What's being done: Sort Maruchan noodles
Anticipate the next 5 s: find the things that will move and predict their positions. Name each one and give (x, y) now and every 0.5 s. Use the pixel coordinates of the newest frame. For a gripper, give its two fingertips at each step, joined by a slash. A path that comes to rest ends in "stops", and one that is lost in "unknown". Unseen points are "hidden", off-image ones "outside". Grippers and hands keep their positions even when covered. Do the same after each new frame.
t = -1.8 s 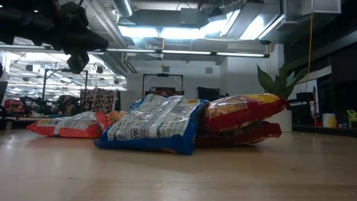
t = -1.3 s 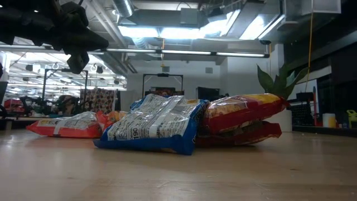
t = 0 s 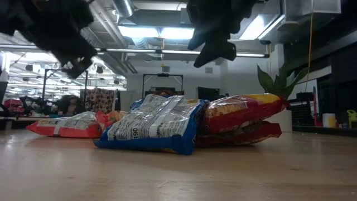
blue ramen packet with white label: (155, 124) (155, 124) (155, 124) (155, 124) (155, 124) (159, 123) (163, 123) (165, 123) (172, 123) (175, 118) (204, 88)
red and yellow ramen packet: (241, 113) (241, 113) (241, 113) (241, 113) (241, 113) (243, 113) (244, 113) (247, 113) (252, 114) stops
dark red ramen packet with white label: (237, 134) (237, 134) (237, 134) (237, 134) (236, 134) (238, 134) (240, 134) (242, 135) (255, 135) stops
robot's left gripper: (95, 51)/(95, 51) (115, 84)/(115, 84) (120, 130)/(120, 130) (118, 144)/(118, 144) (122, 121)/(122, 121) (131, 130)/(131, 130) (122, 148)/(122, 148) (124, 149)/(124, 149) (130, 148)/(130, 148) (133, 145)/(133, 145) (141, 75)/(141, 75)
robot's right gripper: (189, 52)/(195, 66) (183, 62)/(190, 74) (176, 74)/(184, 86) (177, 88)/(187, 101) (172, 91)/(183, 103) (172, 92)/(183, 103) (168, 87)/(176, 102) (173, 100)/(180, 113) (170, 112)/(178, 130) (171, 112)/(174, 120) (182, 82)/(185, 90)

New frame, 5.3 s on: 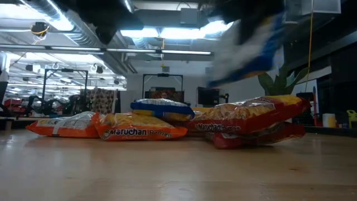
robot's left gripper: (142, 26)/(142, 26) (144, 18)/(144, 18) (147, 22)/(147, 22) (147, 24)/(147, 24) (147, 26)/(147, 26) (147, 26)/(147, 26) (147, 26)/(147, 26) (147, 27)/(147, 27) (138, 43)/(138, 43) (140, 89)/(140, 89) (126, 116)/(126, 116)
robot's right gripper: (242, 46)/(246, 54) outside outside outside outside outside outside outside outside (235, 40)/(248, 55) (180, 70)/(181, 67)

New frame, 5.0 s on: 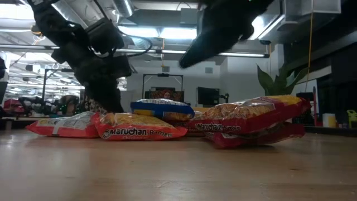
blue and yellow ramen packet: (162, 110) (162, 110) (162, 109) (159, 105) (159, 102) (153, 94) (149, 83) (188, 51) (240, 17) hidden hidden
red and yellow ramen packet: (253, 114) (253, 114) (253, 114) (253, 114) (247, 114) stops
dark red ramen packet with white label: (256, 135) (256, 135) (256, 135) (256, 135) (246, 134) stops
robot's left gripper: (126, 116)/(126, 116) (133, 79)/(133, 79) (146, 104)/(146, 104) (142, 116)/(142, 116) (142, 117)/(142, 117) (142, 116)/(142, 116) (142, 95)/(142, 95) (138, 48)/(138, 48) (136, 36)/(136, 36) stops
robot's right gripper: (180, 70)/(181, 67) (178, 88)/(180, 81) (173, 99)/(171, 90) (174, 107)/(171, 95) (166, 110)/(162, 95) (158, 100)/(156, 90) (156, 83)/(155, 76) (173, 44)/(176, 47) outside outside outside

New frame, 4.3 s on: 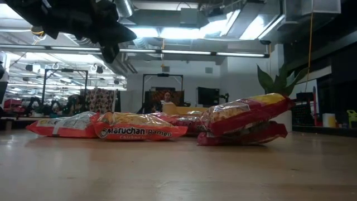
robot's left gripper: (135, 34)/(135, 34) (137, 37)/(137, 37) (138, 39)/(138, 39) stops

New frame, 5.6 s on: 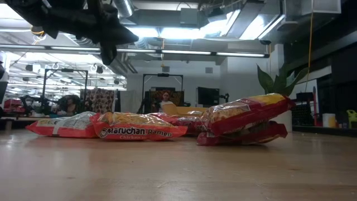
red and yellow ramen packet: (245, 114) (245, 114) (245, 114) (241, 114) (238, 115) (234, 116) (212, 83) (115, 33) hidden hidden hidden
robot's left gripper: (138, 37)/(138, 37) (136, 21)/(136, 21) (164, 44)/(164, 44) (194, 81)/(194, 81) (201, 116)/(201, 116) (200, 112)/(200, 112) (174, 50)/(174, 50) outside outside outside outside
robot's right gripper: outside (266, 34)/(287, 37) (253, 83)/(278, 93) (238, 104)/(265, 118) (225, 105)/(251, 123) (223, 110)/(236, 119) (205, 78)/(209, 82) (113, 25)/(117, 30) outside outside outside

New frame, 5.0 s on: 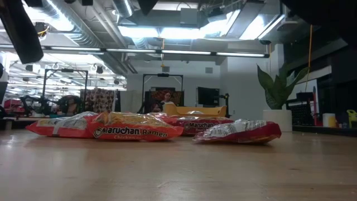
robot's left gripper: outside outside outside (51, 4)/(51, 4) outside outside outside outside outside outside outside

